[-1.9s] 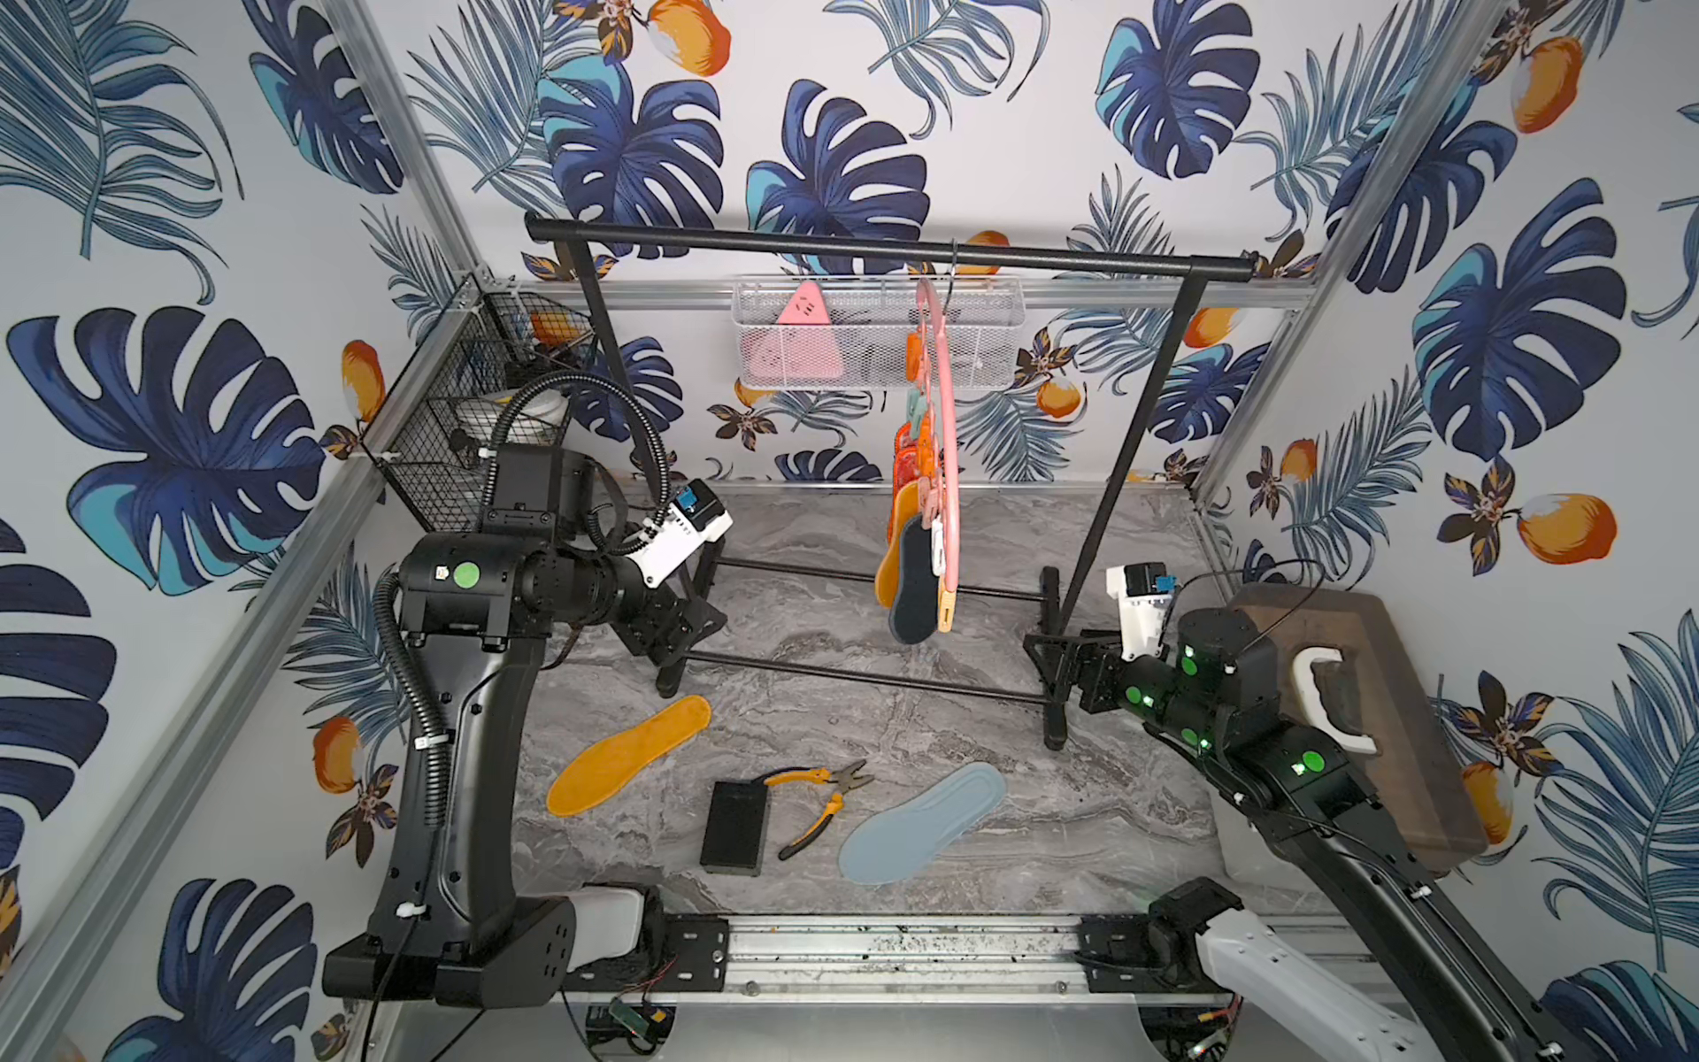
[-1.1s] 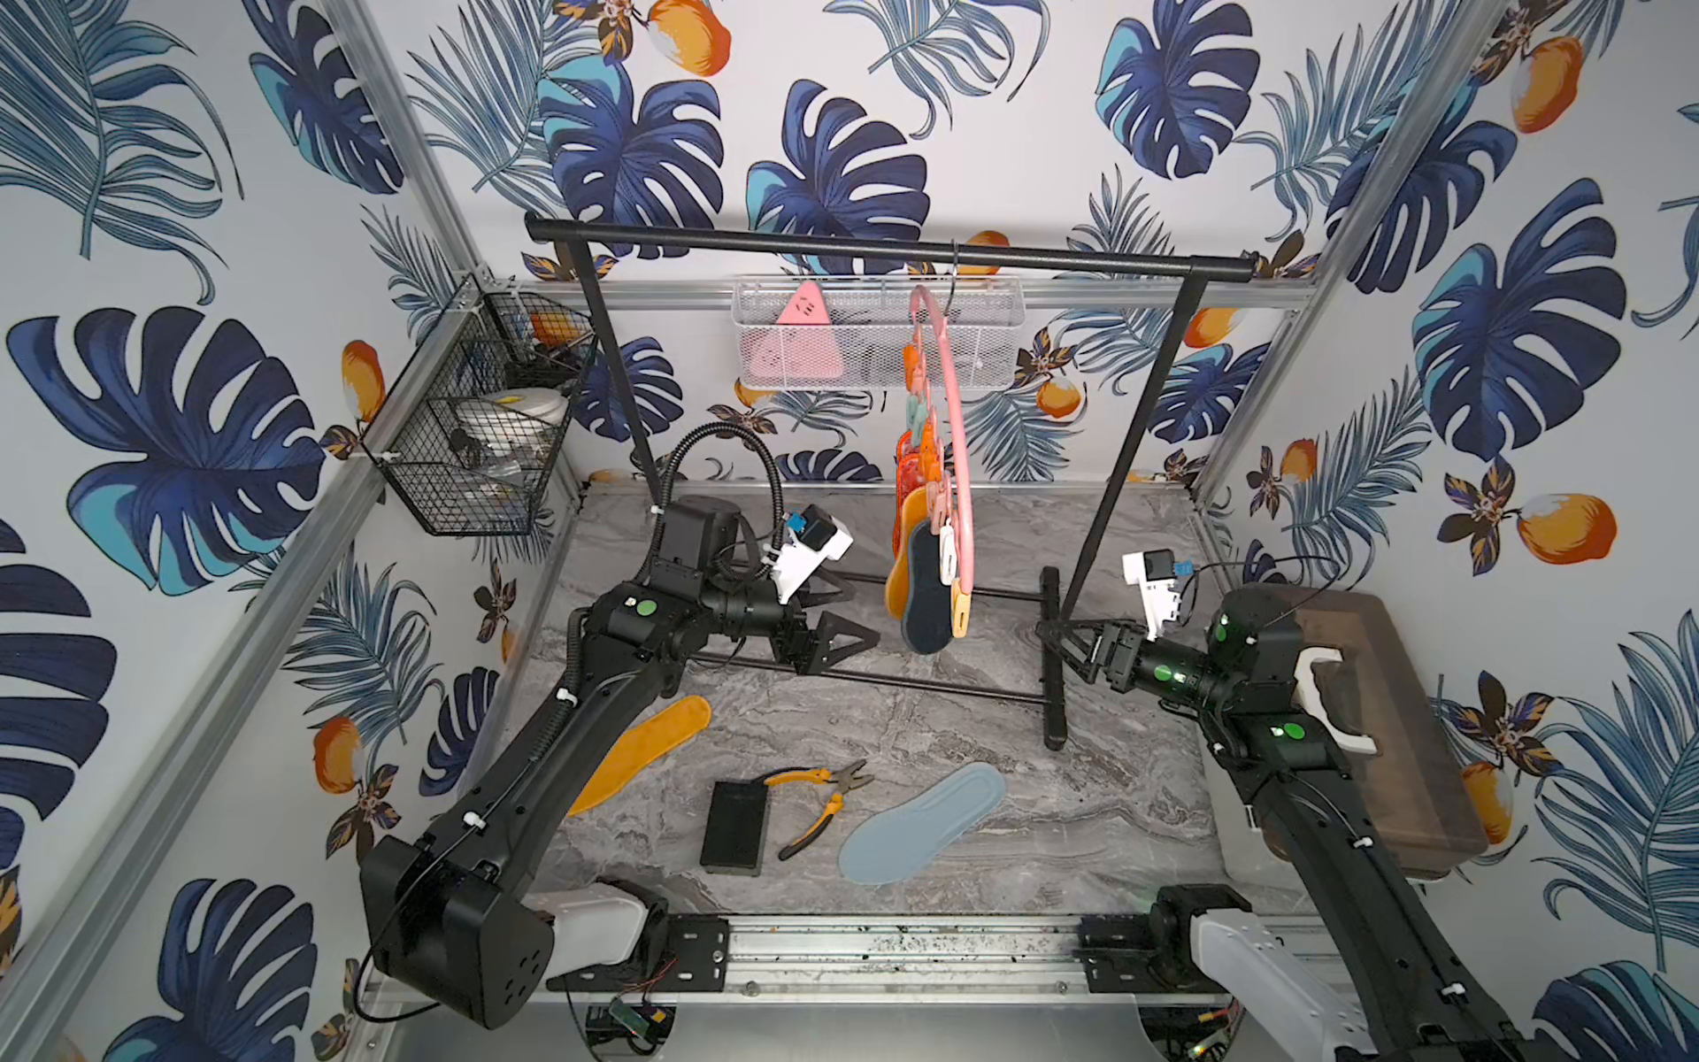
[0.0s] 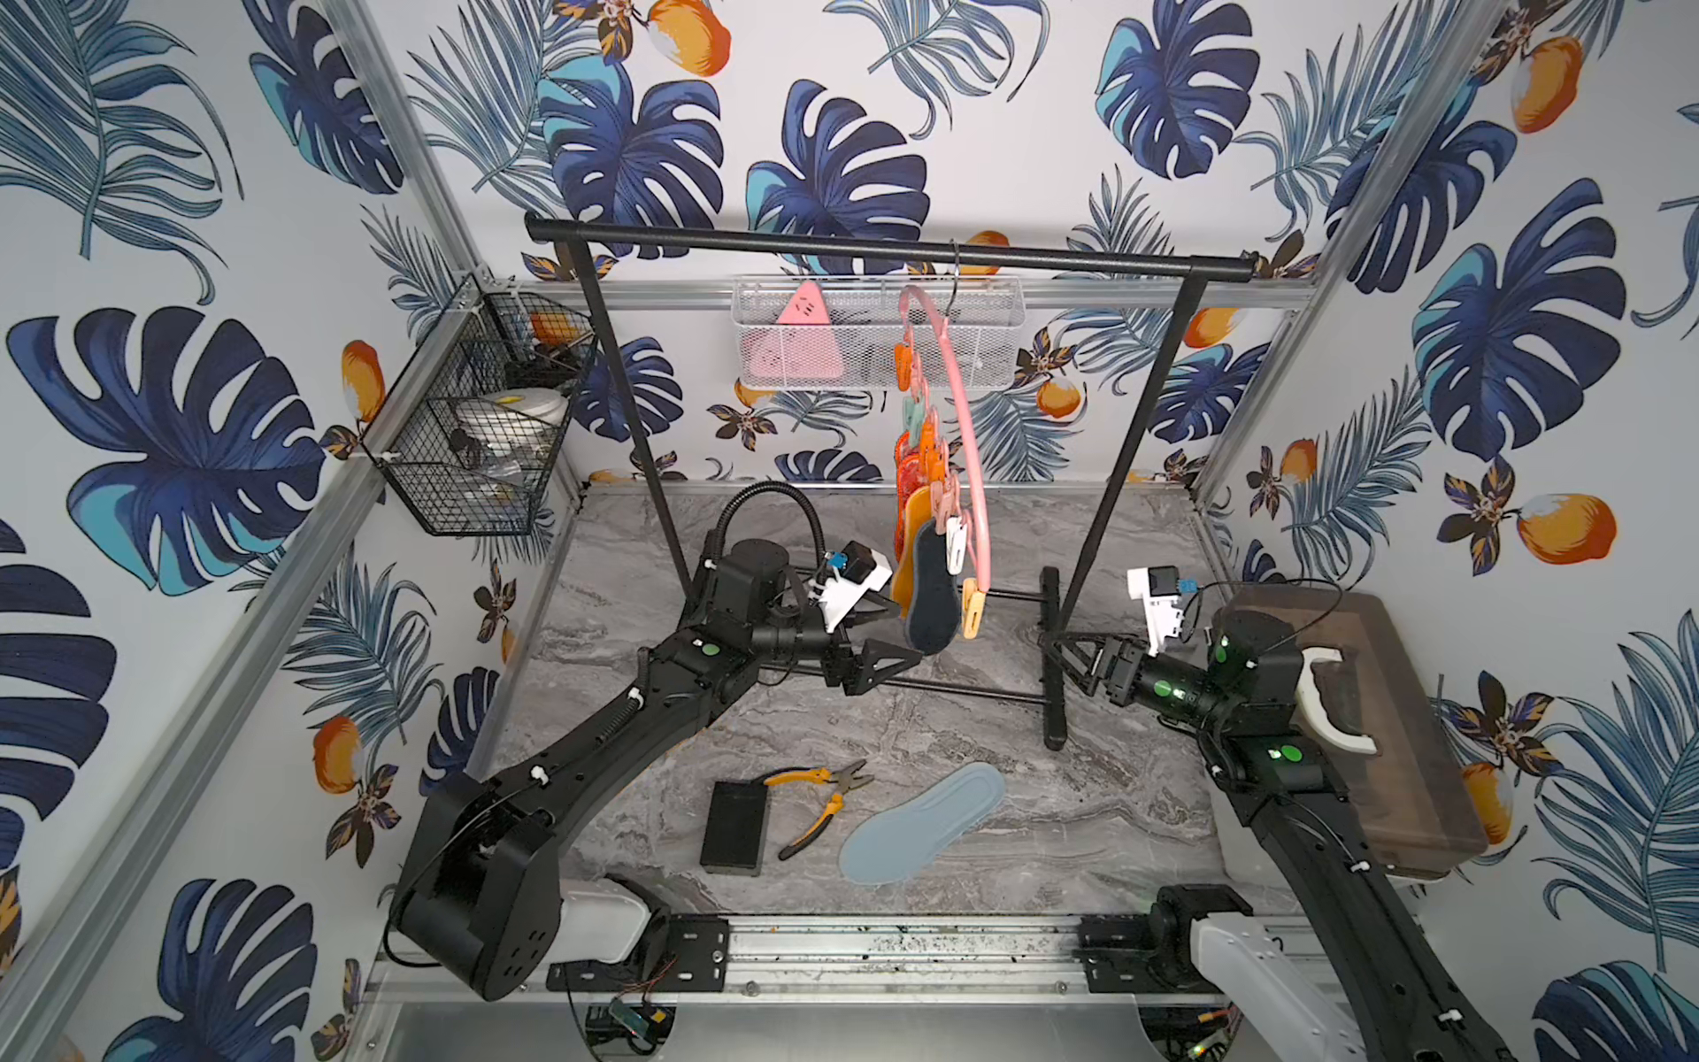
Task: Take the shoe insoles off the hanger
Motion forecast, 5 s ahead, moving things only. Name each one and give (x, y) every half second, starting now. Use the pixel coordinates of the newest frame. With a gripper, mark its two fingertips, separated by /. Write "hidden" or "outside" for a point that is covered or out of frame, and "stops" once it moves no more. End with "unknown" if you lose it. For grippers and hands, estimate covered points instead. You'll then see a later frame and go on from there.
pink clip hanger: (945, 438) (945, 435) (948, 433) (942, 427) (927, 435) (912, 442) (901, 447) stops
dark navy insole: (932, 587) (932, 579) (940, 587) (942, 584) (921, 602) (900, 621) (884, 632) (878, 632) (872, 632) (865, 638) (831, 653)
red patterned insole: (913, 504) (908, 504) (918, 504) (913, 494) (919, 520) (925, 547) (927, 560) (921, 553) (913, 550) (913, 529) (915, 517)
robot's left gripper: (900, 610)/(920, 658) (904, 578)/(928, 619) (927, 577)/(939, 598) (931, 593)/(932, 596) (910, 639)/(910, 642) (883, 646)/(884, 649) (864, 644)/(864, 647) (859, 643)/(859, 646) (855, 643)/(855, 646) (849, 644)/(849, 647) (823, 666)/(824, 669)
robot's right gripper: (1041, 638)/(1064, 638) (1042, 635)/(1065, 636) (1042, 633)/(1064, 636) (1043, 631)/(1064, 632) (997, 617)/(1012, 607) (952, 579)/(962, 563) (903, 553)/(914, 533) (881, 531)/(887, 517) (873, 523)/(874, 513) stops

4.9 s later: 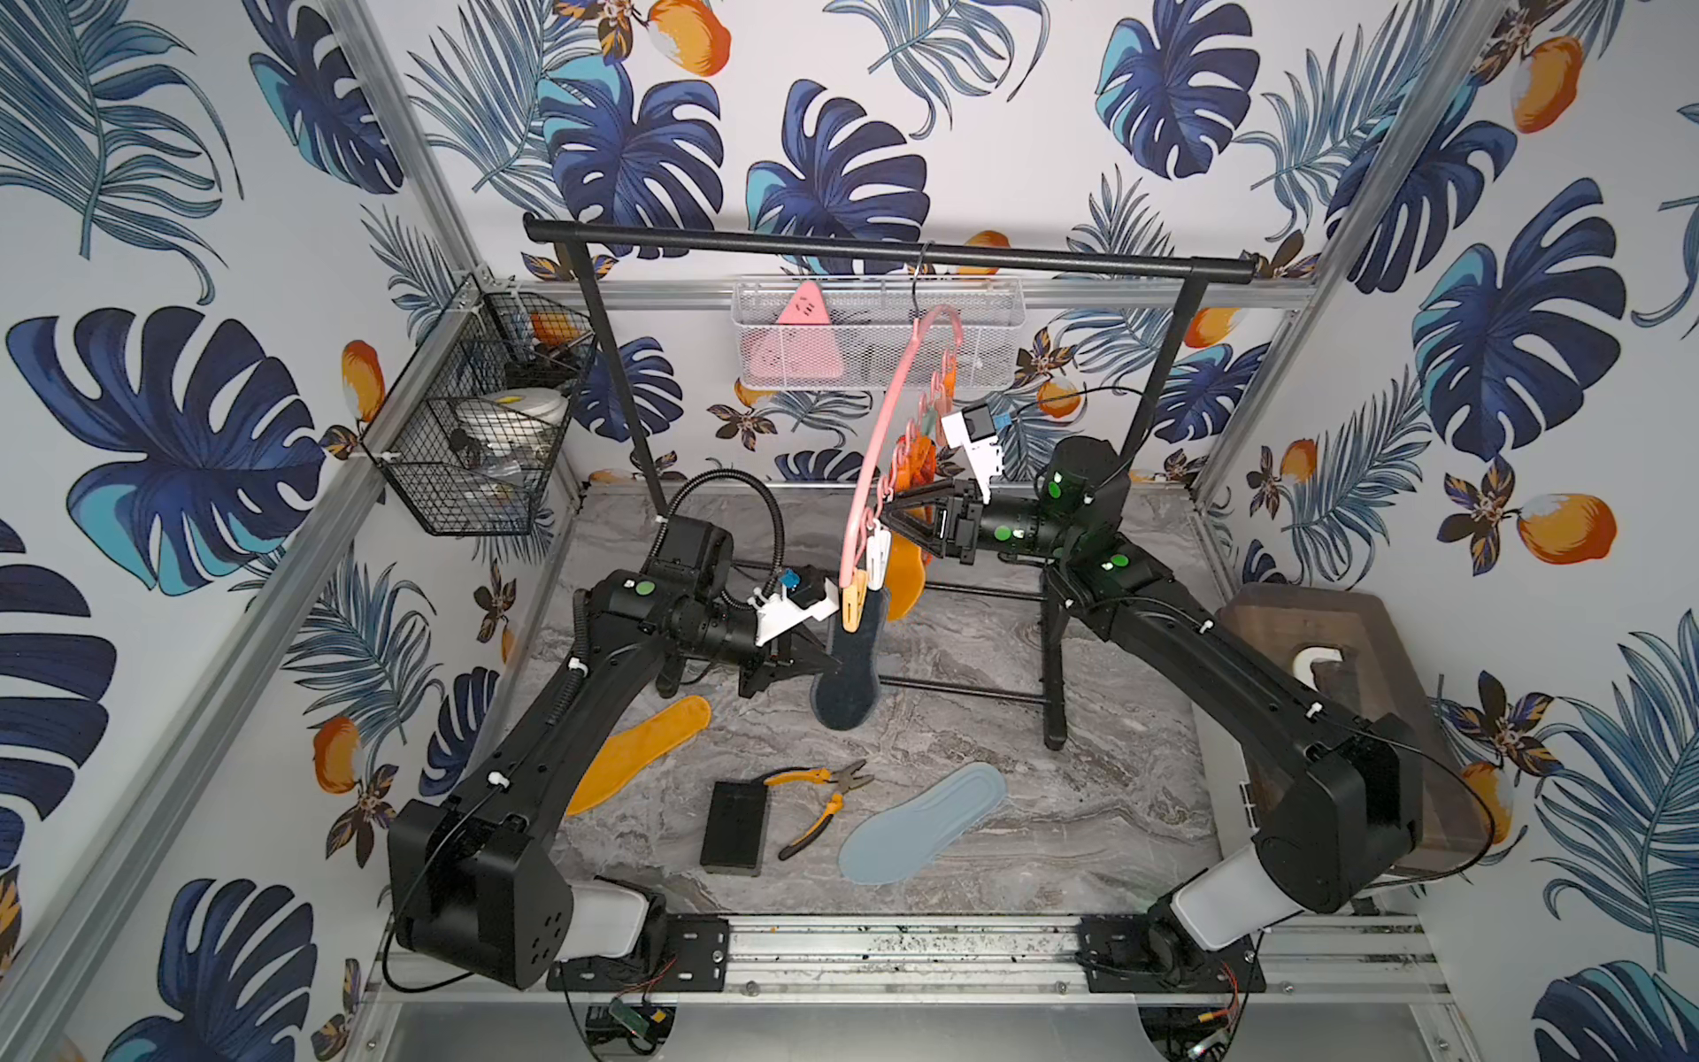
dark navy insole: (852, 653) (746, 650) (673, 706) (620, 708) (600, 704) stops
robot's left gripper: (835, 662)/(835, 665) (740, 656)/(742, 659) (666, 697)/(668, 700) (611, 704)/(613, 706) (584, 690)/(587, 692) (604, 698)/(606, 700) (601, 692)/(622, 702) (596, 662)/(624, 672) (671, 614)/(708, 632) (782, 580)/(809, 613) (865, 557)/(887, 591)
robot's right gripper: (876, 513)/(880, 504) (894, 539)/(909, 526) (942, 610)/(966, 596) (964, 640)/(992, 625) (971, 640)/(999, 623) (976, 647)/(1006, 630) (978, 656)/(1010, 640) (975, 665)/(1008, 647) (973, 661)/(1009, 642) (986, 666)/(1036, 636) (1009, 679)/(1063, 653)

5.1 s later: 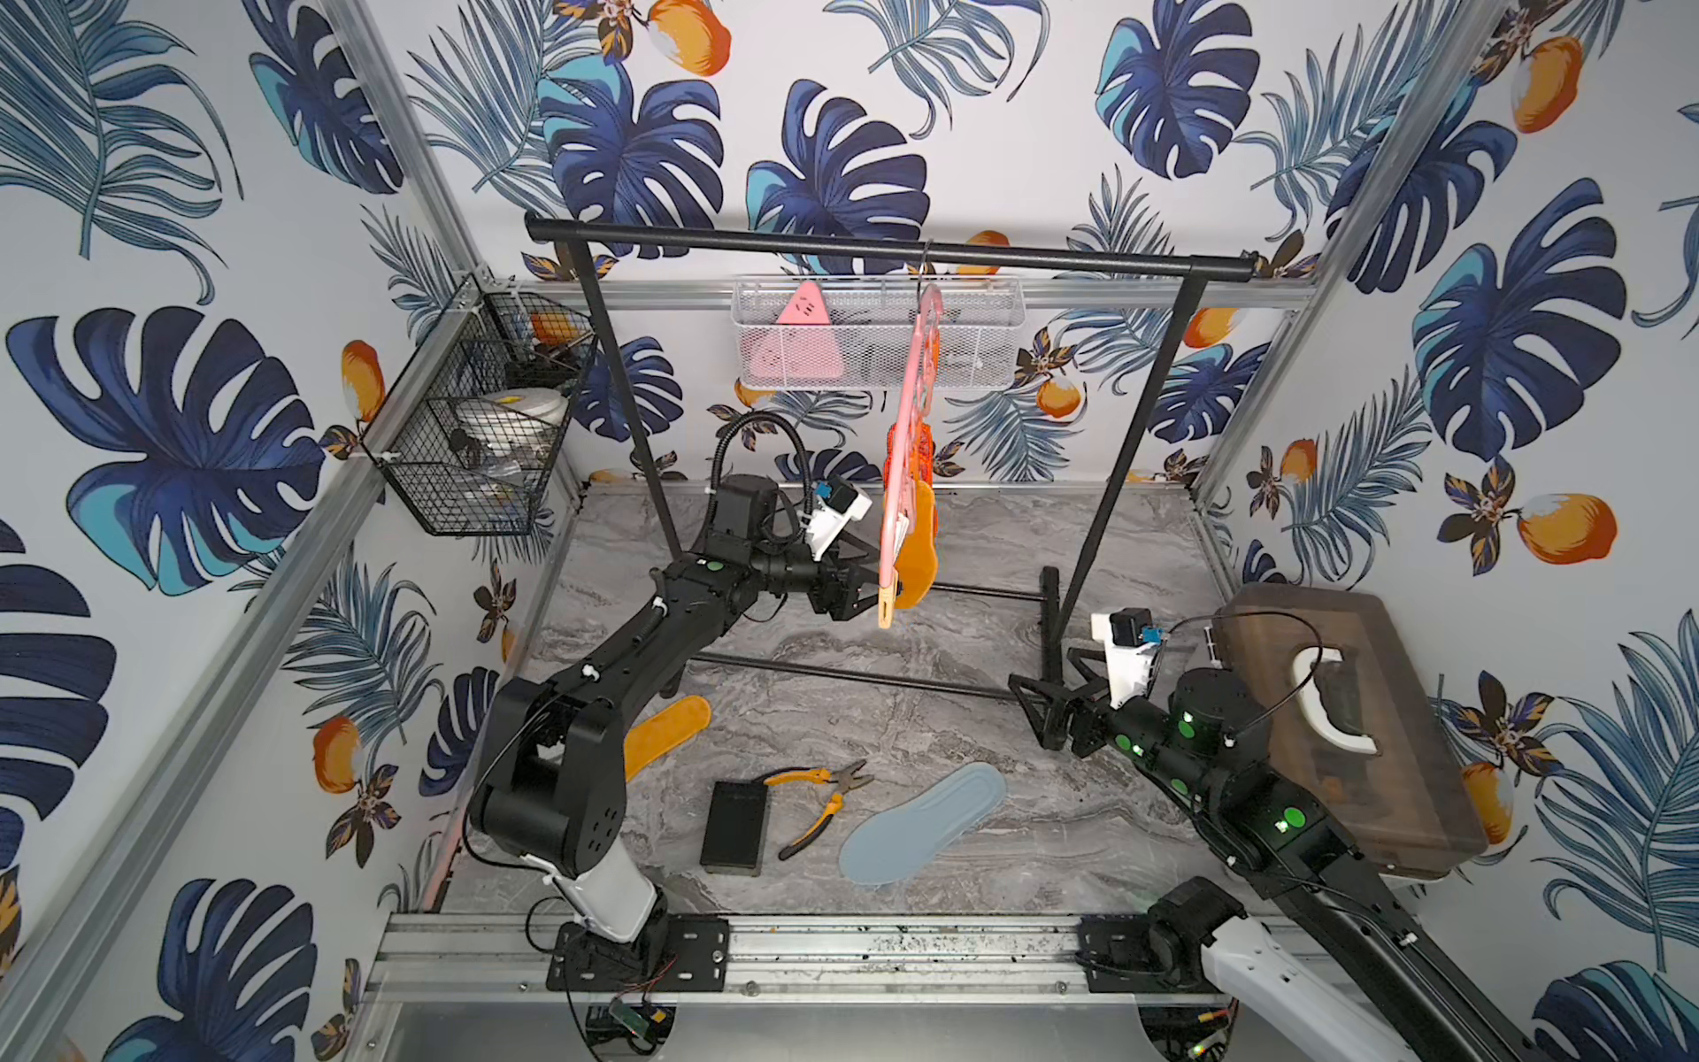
orange insole with white underside: (913, 547) (925, 550) (922, 562) (915, 580) (906, 598) (895, 612) (890, 617) (885, 620) (860, 627) (809, 638) (735, 670)
red patterned insole: (916, 507) (909, 508) (902, 509) (893, 513) (894, 522) (909, 538) (920, 547) (905, 543) (895, 533) (906, 527) (890, 503)
red patterned insole: (910, 481) (909, 481) (894, 483) (879, 488) (884, 498) (913, 511) (931, 520) (907, 514) (888, 501) (896, 495) (890, 480)
robot's left gripper: (879, 555)/(900, 588) (907, 552)/(922, 578) (913, 564)/(917, 572) (907, 589)/(907, 591) (883, 617)/(884, 620) (875, 629)/(875, 632) (874, 636)/(873, 639) (870, 636)/(870, 640) (862, 642)/(862, 645) (799, 649)/(800, 652) (724, 683)/(726, 685)
robot's right gripper: (1010, 679)/(1065, 654) (1007, 672)/(1062, 649) (1000, 670)/(1052, 648) (982, 646)/(1020, 619) (989, 584)/(1007, 561) (939, 532)/(945, 509) (897, 515)/(900, 502) (890, 499)/(889, 493) (894, 497)/(894, 492) (898, 519)/(908, 507) (937, 572)/(965, 558)

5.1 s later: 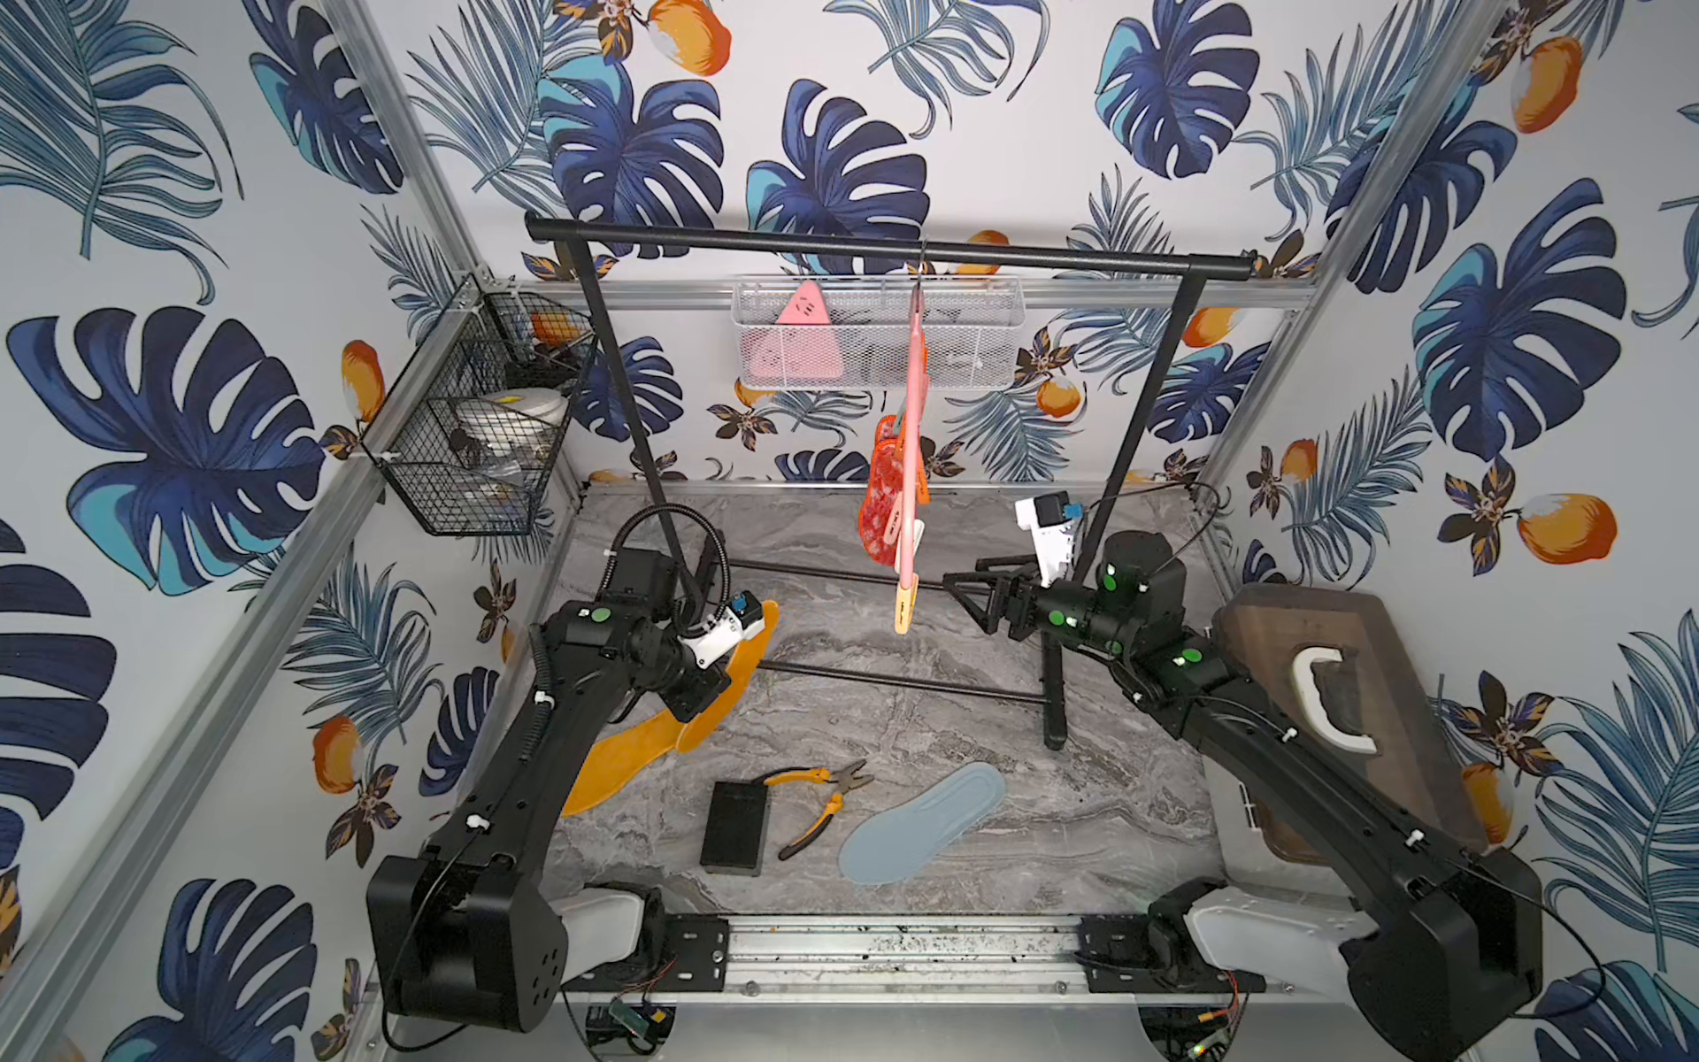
orange insole with white underside: (725, 674) (727, 673) (754, 664) (780, 692) (808, 722) (826, 726) stops
red patterned insole: (887, 499) (919, 531) (908, 507) (910, 520) (915, 519) (915, 522) (908, 520) (910, 521) (911, 525) (912, 531) (919, 547)
red patterned insole: (889, 478) (916, 501) (918, 483) (925, 499) (932, 503) (934, 506) (930, 504) (930, 504) (931, 505) (935, 506) (949, 510)
robot's left gripper: (720, 684)/(722, 687) (717, 679)/(720, 682) (750, 668)/(752, 671) (770, 701)/(772, 704) (800, 740)/(801, 743) (822, 724)/(838, 757) (801, 711)/(821, 745) (759, 685)/(784, 713) (748, 663)/(776, 690) (748, 671)/(775, 697) (761, 638)/(787, 672)
robot's right gripper: (944, 580)/(975, 566) (998, 635)/(1041, 622) (1030, 676)/(1080, 665) (1041, 687)/(1094, 677) (1043, 685)/(1096, 677) (1040, 684)/(1094, 678) (990, 660)/(1033, 648) (949, 571)/(990, 553) (908, 520)/(940, 503) (893, 497)/(916, 485) (909, 500)/(912, 499)

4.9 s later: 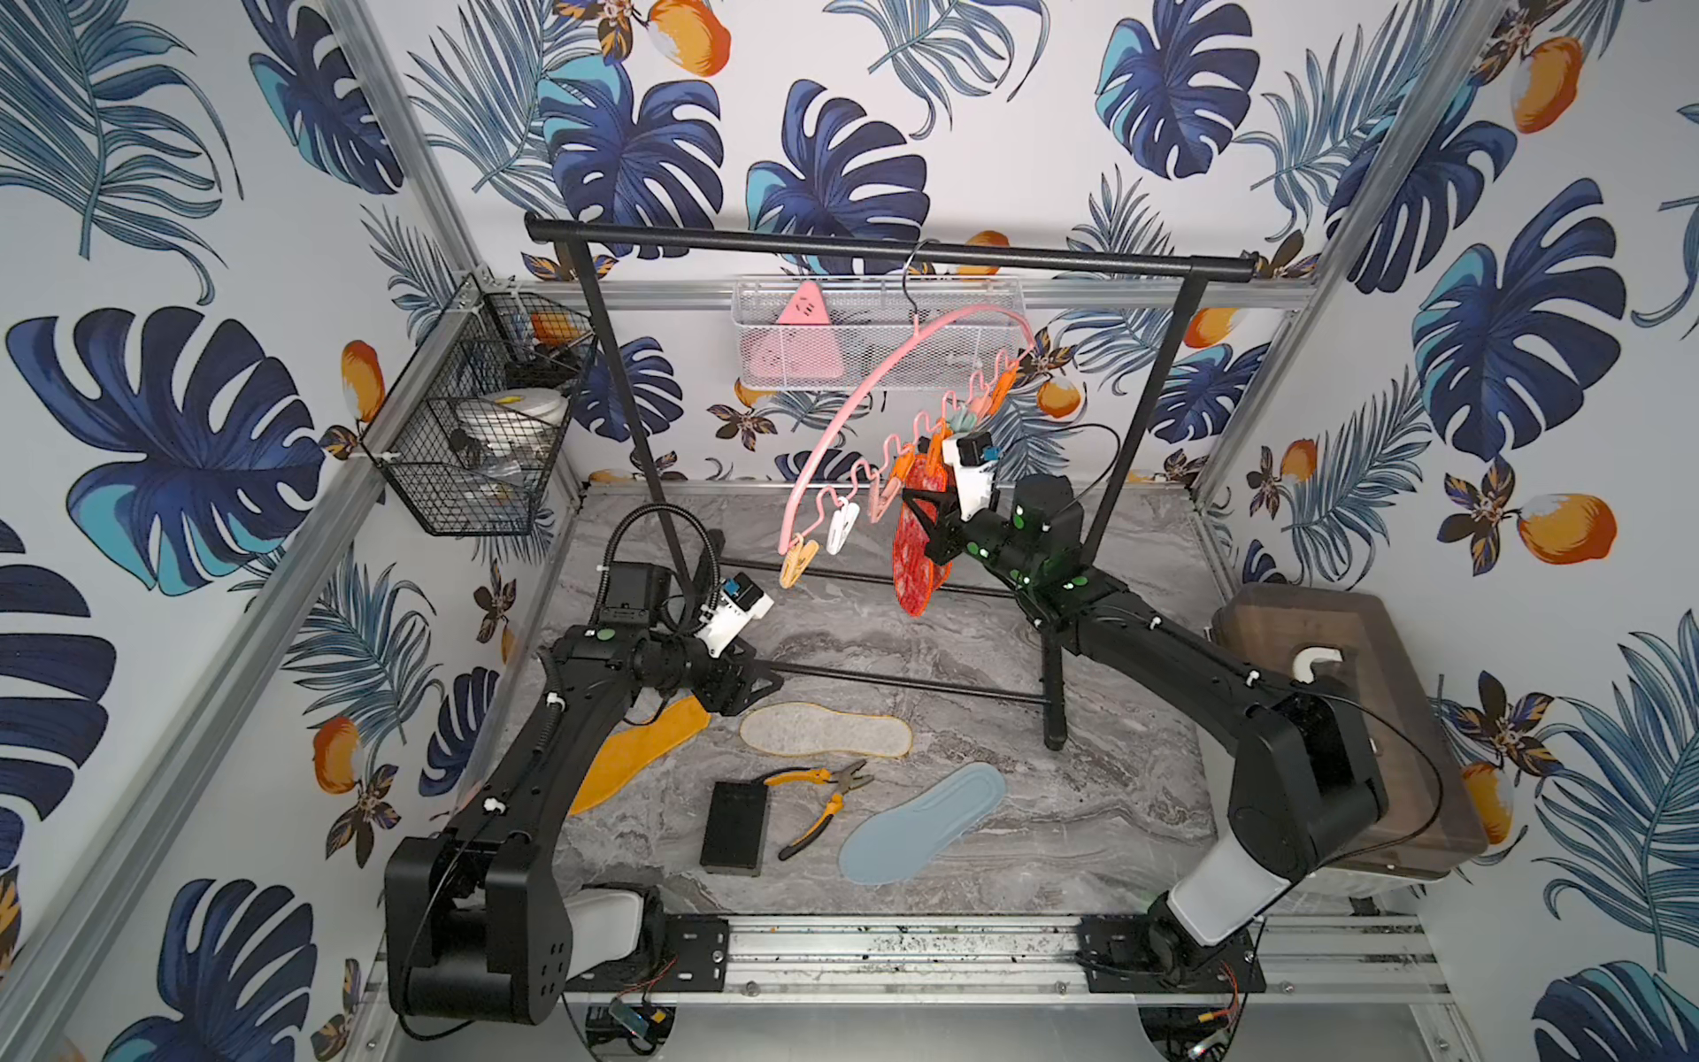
pink clip hanger: (900, 430) (932, 422) (937, 433) (961, 446) (956, 454) (956, 455) (944, 451) stops
red patterned insole: (918, 542) (921, 560) (918, 579) (918, 584) (921, 592) (918, 598) (918, 603) (919, 603) (920, 603) (911, 618) (885, 665)
red patterned insole: (942, 512) (966, 504) (956, 510) (948, 523) (965, 526) (970, 528) (972, 535) (973, 550) (975, 549) (974, 543) (971, 519)
robot's left gripper: (754, 653)/(781, 683) (800, 584)/(822, 621) (873, 580)/(889, 617) (888, 560)/(904, 591) (904, 575)/(909, 588) (907, 591)/(908, 593) (904, 603)/(905, 605) (901, 612)/(901, 614) (900, 613)/(900, 615) (896, 622)/(897, 625) (852, 680)/(853, 683)
robot's right gripper: (904, 492)/(906, 491) (913, 505)/(915, 504) (911, 513)/(913, 512) (912, 515)/(914, 514) (913, 526)/(915, 524) (918, 531)/(920, 530) (937, 538)/(948, 531) (959, 507)/(971, 498) (954, 472)/(962, 466) (956, 465)/(959, 463) (957, 488)/(965, 485)

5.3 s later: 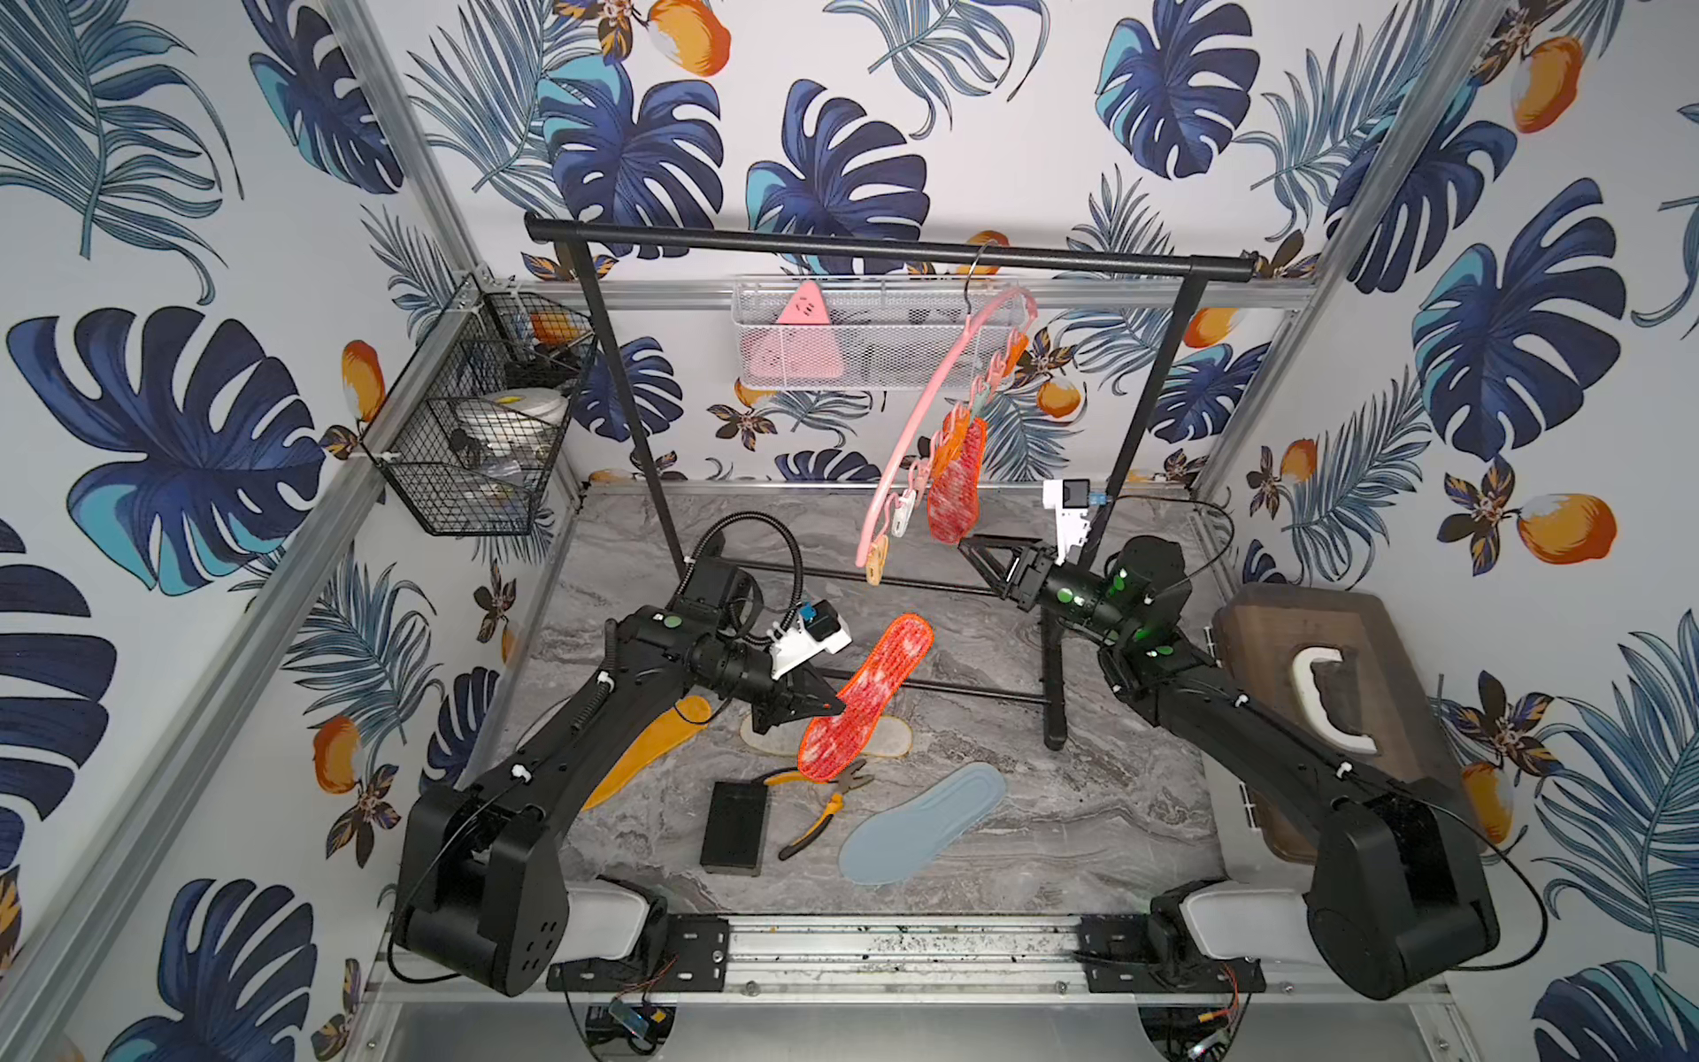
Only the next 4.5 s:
pink clip hanger: (942, 425) (953, 451) (950, 433) (964, 454) (964, 441) (973, 445) (974, 441) (980, 438) stops
red patterned insole: (865, 698) (868, 712) (873, 709) (876, 704) (920, 711) (994, 751) (1067, 799) (1075, 815) stops
red patterned insole: (953, 483) (977, 528) (945, 478) (964, 512) (941, 490) (938, 500) (924, 515) (926, 483) (916, 515) (913, 494)
robot's left gripper: (841, 705)/(842, 708) (843, 717)/(844, 720) (851, 715)/(852, 718) (855, 711)/(855, 713) (846, 694)/(853, 718) (826, 694)/(841, 720) (825, 694)/(840, 720) (825, 694)/(840, 721) (832, 642)/(852, 679) (851, 553)/(885, 589)
robot's right gripper: (960, 544)/(971, 541) (936, 695)/(942, 677) (889, 717)/(891, 702) (875, 698)/(875, 695) (902, 696)/(902, 696) (997, 730)/(1000, 732) (1085, 784)/(1088, 787) (1079, 771)/(1124, 821) (1068, 749)/(1128, 797) (1067, 721)/(1126, 765)

